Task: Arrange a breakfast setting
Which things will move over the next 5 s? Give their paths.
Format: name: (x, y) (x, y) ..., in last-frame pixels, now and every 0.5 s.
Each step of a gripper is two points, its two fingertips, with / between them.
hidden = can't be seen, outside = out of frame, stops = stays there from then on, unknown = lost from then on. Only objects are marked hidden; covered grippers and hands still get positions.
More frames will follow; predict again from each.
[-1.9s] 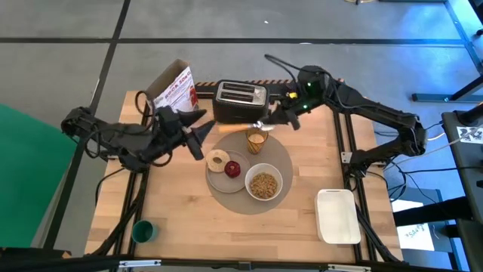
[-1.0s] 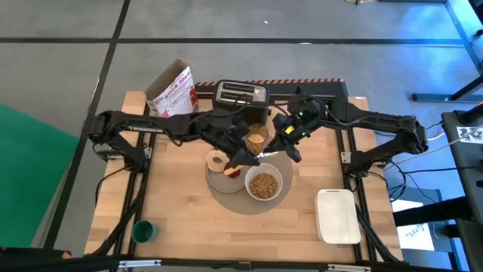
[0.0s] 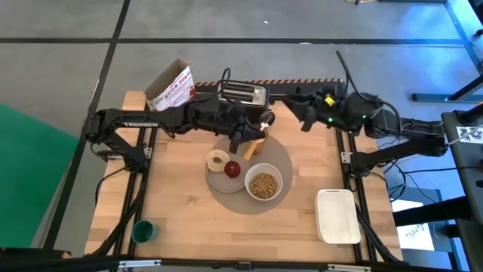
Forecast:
metal spoon with wooden handle: (257, 140) (259, 132) (260, 126) (259, 128) (264, 135) (287, 149) (288, 168) (284, 169) (282, 170) stops
robot's left gripper: (265, 134)/(265, 135) (267, 127)/(267, 128) (266, 121)/(266, 122) (266, 123)/(266, 124) (265, 126)/(266, 129) (252, 131)/(254, 138) (248, 130)/(251, 138) (248, 129)/(251, 137) (247, 135)/(250, 143) (230, 119)/(233, 127) (212, 111)/(212, 119)
robot's right gripper: (283, 99)/(286, 94) (267, 110)/(271, 106) (282, 103)/(284, 97) (261, 114)/(264, 108) (263, 109)/(263, 109) (287, 128)/(287, 128) (288, 149)/(288, 149) (282, 153)/(282, 153) (281, 154)/(282, 154) (280, 144)/(283, 143) (286, 131)/(286, 130)

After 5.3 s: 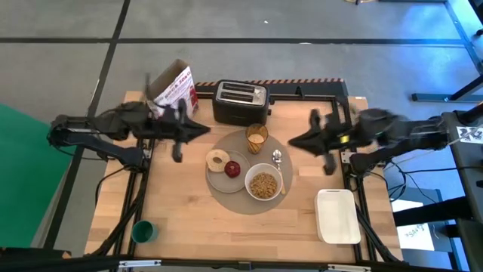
robot's left gripper: (212, 129)/(211, 129) (193, 136)/(193, 136) (186, 141)/(186, 141) (189, 149)/(189, 149) (186, 148)/(186, 148) (188, 152)/(188, 152) stops
robot's right gripper: (287, 143)/(287, 142) (318, 130)/(318, 130) (322, 135)/(322, 135) (307, 149)/(307, 149) (303, 149)/(303, 149) stops

